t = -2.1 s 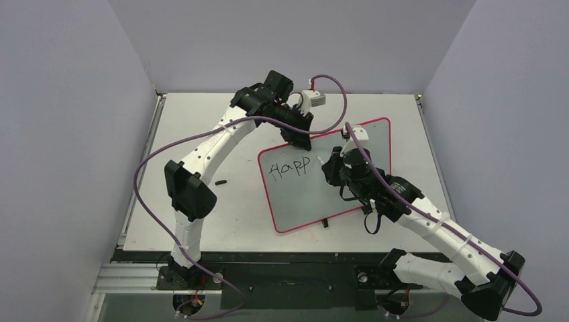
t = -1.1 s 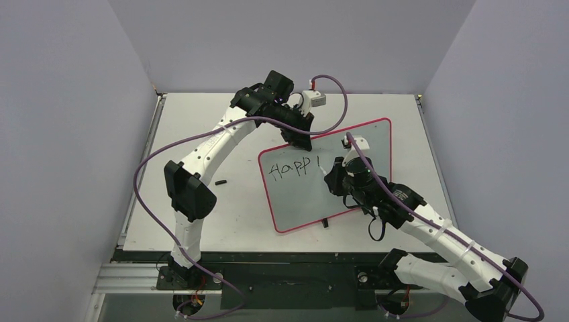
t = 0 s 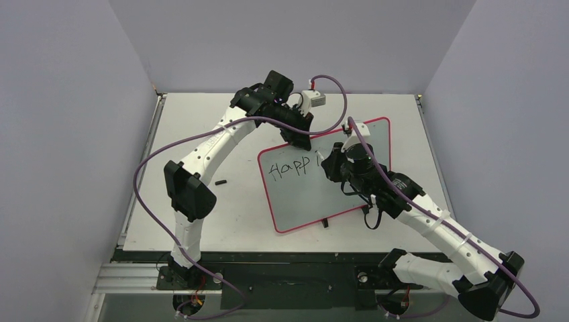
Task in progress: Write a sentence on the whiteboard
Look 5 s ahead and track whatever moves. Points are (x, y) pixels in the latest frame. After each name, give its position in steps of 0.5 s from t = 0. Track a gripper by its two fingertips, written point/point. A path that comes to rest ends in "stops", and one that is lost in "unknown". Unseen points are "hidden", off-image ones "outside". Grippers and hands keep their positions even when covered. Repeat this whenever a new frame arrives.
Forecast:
white marker pen: (329, 165) (333, 166) (336, 167) (338, 168) (336, 170) (334, 172) (335, 176) (334, 173) (335, 170) stops
robot's right gripper: (324, 163)/(327, 162) (327, 162)/(329, 162) (332, 162)/(335, 162) (333, 164)/(336, 164) (331, 166)/(334, 166) (329, 167)/(332, 167) (331, 174)/(333, 173) (330, 171)/(333, 171) (330, 164)/(333, 164) (332, 163)/(335, 163) (334, 170)/(337, 170)

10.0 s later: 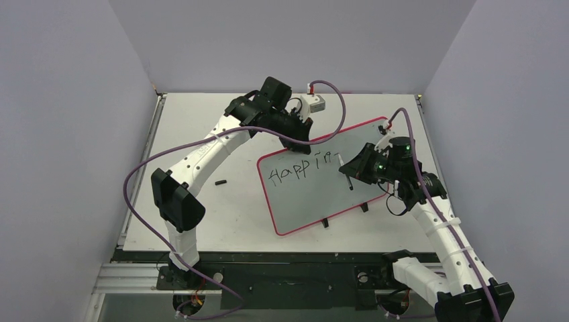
white marker pen: (346, 172) (342, 170) (340, 173) (346, 176) (356, 174) (360, 176) stops
robot's left gripper: (309, 149)/(310, 151) (309, 149)/(310, 151) (309, 149)/(310, 151) (309, 149)/(310, 151) (307, 148)/(308, 150) (305, 145)/(306, 148) (304, 143)/(306, 146) (299, 143)/(302, 147) (295, 145)/(299, 150) (292, 143)/(297, 150) (290, 143)/(297, 150)
robot's right gripper: (341, 169)/(343, 170) (337, 167)/(339, 167) (334, 172)/(336, 172) (341, 173)/(343, 174) (353, 171)/(355, 171) (356, 173)/(358, 174) stops

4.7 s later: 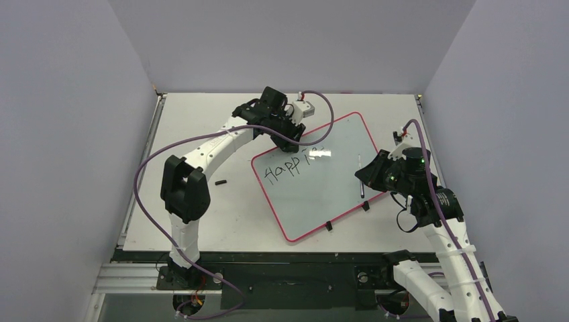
white marker pen: (361, 177) (361, 177) (360, 177) (337, 176) (321, 184) (304, 193) (298, 188) (295, 183) (296, 173) stops
robot's left gripper: (291, 143)/(297, 150) (290, 142)/(296, 150) (285, 135)/(295, 144) (291, 114)/(301, 125) (289, 155)/(291, 176) (291, 169)/(288, 194) (293, 183)/(292, 186) (294, 174)/(293, 177) (298, 168)/(298, 171) stops
robot's right gripper: (357, 173)/(360, 174) (357, 173)/(360, 174) (357, 173)/(359, 174) (331, 172)/(333, 172) (311, 180)/(312, 179) (297, 192)/(299, 191) (295, 191)/(296, 191) (297, 187)/(304, 184) (301, 176)/(306, 174) (300, 166)/(303, 165) (299, 167)/(303, 166)

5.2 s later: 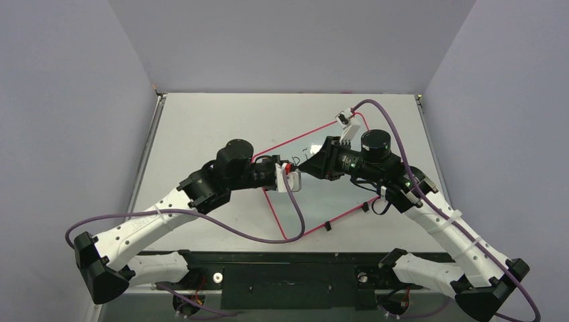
white marker pen: (296, 169) (300, 168) (320, 164) (343, 159) (345, 159) (345, 156) (341, 152) (338, 149) (336, 150) (334, 155) (340, 154)
robot's left gripper: (299, 167)/(299, 171) (298, 166)/(299, 169) (296, 153)/(299, 175) (285, 120)/(295, 134) (291, 127)/(298, 131) (297, 135)/(301, 137) (300, 140)/(301, 140) stops
robot's right gripper: (299, 167)/(303, 166) (299, 169)/(302, 169) (307, 167)/(309, 167) (341, 158)/(344, 158) (341, 157)/(344, 157) (338, 155)/(340, 155) (332, 151)/(335, 151) (329, 147)/(332, 148) (327, 146)/(330, 146) (323, 149)/(325, 149) (330, 154)/(333, 154)

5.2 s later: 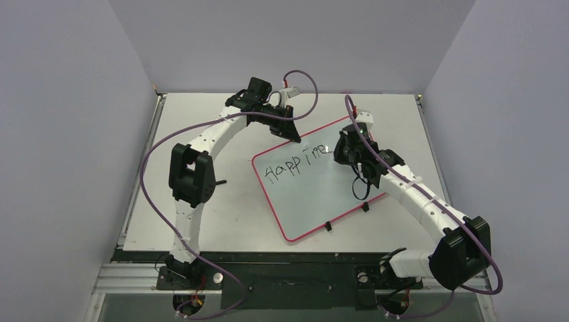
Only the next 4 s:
white marker pen: (343, 154) (348, 154) (353, 156) (355, 157) (355, 157) (354, 156) (348, 151) (345, 145) (343, 141)
robot's left gripper: (300, 140)/(301, 141) (298, 139)/(302, 141) (287, 131)/(293, 132) (288, 131)/(294, 132) (296, 142)/(300, 142) (302, 146)/(303, 146) stops
robot's right gripper: (336, 152)/(338, 152) (343, 146)/(346, 147) (348, 153)/(351, 154) (349, 153)/(351, 153) (348, 153)/(351, 154) (345, 151)/(348, 152) (341, 147)/(344, 148) (339, 139)/(342, 140) (334, 137)/(337, 138)

